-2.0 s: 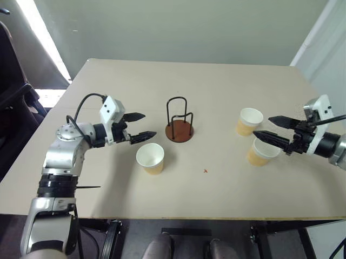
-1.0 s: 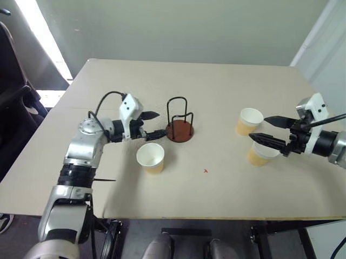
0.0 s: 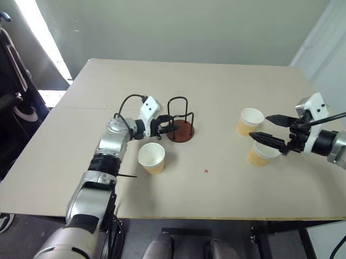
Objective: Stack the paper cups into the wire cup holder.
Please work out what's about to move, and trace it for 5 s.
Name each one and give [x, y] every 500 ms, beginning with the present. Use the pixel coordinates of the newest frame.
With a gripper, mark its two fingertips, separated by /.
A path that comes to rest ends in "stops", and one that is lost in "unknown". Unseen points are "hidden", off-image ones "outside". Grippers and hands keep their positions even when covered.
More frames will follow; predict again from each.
wire cup holder with round wooden base: [180, 122] [186, 117] [194, 118] [203, 141] [207, 156] [207, 159] [206, 161] stops
left gripper: [174, 117]/[181, 126] [184, 115]/[187, 121] [192, 119]/[194, 122] [200, 142]/[203, 145] [205, 156]/[207, 160] [207, 159]/[208, 163] [207, 155]/[205, 173] [194, 130]/[195, 151] [181, 106]/[185, 130] [174, 105]/[178, 129] [169, 111]/[174, 134]
right gripper: [265, 118]/[249, 133] [268, 120]/[252, 137] [273, 124]/[258, 143] [282, 125]/[266, 146] [283, 127]/[267, 148] [269, 144]/[258, 171] [263, 142]/[253, 170] [258, 128]/[248, 155] [253, 114]/[242, 139] [252, 109]/[242, 132] [250, 110]/[243, 131]

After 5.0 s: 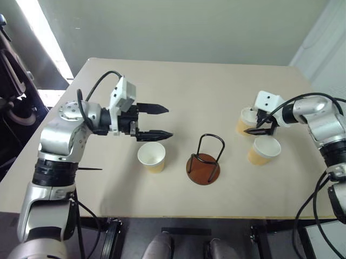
yellow and white paper cup: [250, 121] [250, 121] [246, 118] [231, 108] [217, 129] [216, 147] [211, 154] [205, 160] stops
yellow and white paper cup: [264, 151] [264, 151] [264, 151] [264, 151] [264, 151] [264, 151] [264, 151] [264, 151] [264, 151] [261, 151] [257, 146]
left gripper: [169, 111]/[174, 134] [169, 112]/[172, 136] [169, 116]/[172, 140] [170, 122]/[170, 148] [172, 122]/[171, 148] [173, 123]/[171, 148] [176, 124]/[174, 151] [180, 125]/[176, 153] stops
right gripper: [250, 110]/[243, 131] [246, 117]/[244, 130] [244, 120]/[241, 125] [233, 112]/[228, 120] [220, 135]/[216, 144] [224, 151]/[221, 161] [240, 146]/[238, 165] [255, 140]/[255, 168] [262, 145]/[262, 172] [258, 154]/[257, 162] [256, 149]/[254, 154]

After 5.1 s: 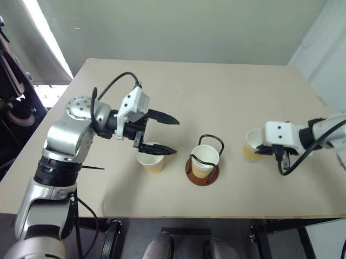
yellow and white paper cup: [257, 145] [240, 132] [219, 131] [212, 145] [205, 158] stops
yellow and white paper cup: [151, 158] [151, 158] [151, 158] [151, 158] [151, 158] [150, 158] [149, 158] [148, 158] [146, 158] [152, 148] [164, 131]
left gripper: [180, 124]/[177, 152] [179, 125]/[176, 153] [177, 127]/[174, 154] [177, 127]/[174, 154] [177, 127]/[174, 154] [166, 134]/[161, 161] [151, 142]/[144, 170] [150, 150]/[141, 176] [150, 158]/[143, 178] [152, 150]/[153, 165] [160, 131]/[168, 145]
right gripper: [256, 148]/[254, 153] [240, 138]/[239, 143] [221, 139]/[220, 145] [215, 153]/[215, 159] [208, 147]/[213, 167] [204, 133]/[209, 162] [202, 122]/[203, 153] [204, 121]/[203, 152] [207, 123]/[205, 153] [215, 127]/[214, 156] [227, 134]/[226, 161]

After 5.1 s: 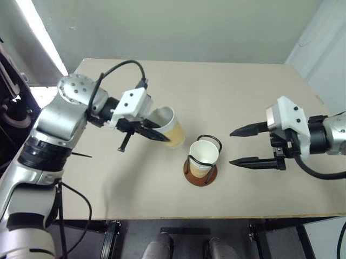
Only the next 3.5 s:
yellow and white paper cup: [167, 127] [192, 125] [208, 134] [208, 144] [207, 151] stops
left gripper: [161, 127]/[171, 141] [187, 125]/[194, 140] [203, 135]/[207, 149] [206, 146]/[204, 159] [214, 138]/[204, 157] [204, 107]/[198, 133] [152, 91]/[167, 104] [107, 108]/[123, 106]
right gripper: [229, 135]/[229, 162] [237, 137]/[237, 164] [249, 133]/[247, 161] [258, 126]/[254, 156] [259, 126]/[254, 155] [263, 126]/[254, 148] [274, 123]/[258, 131] [286, 127]/[269, 126]

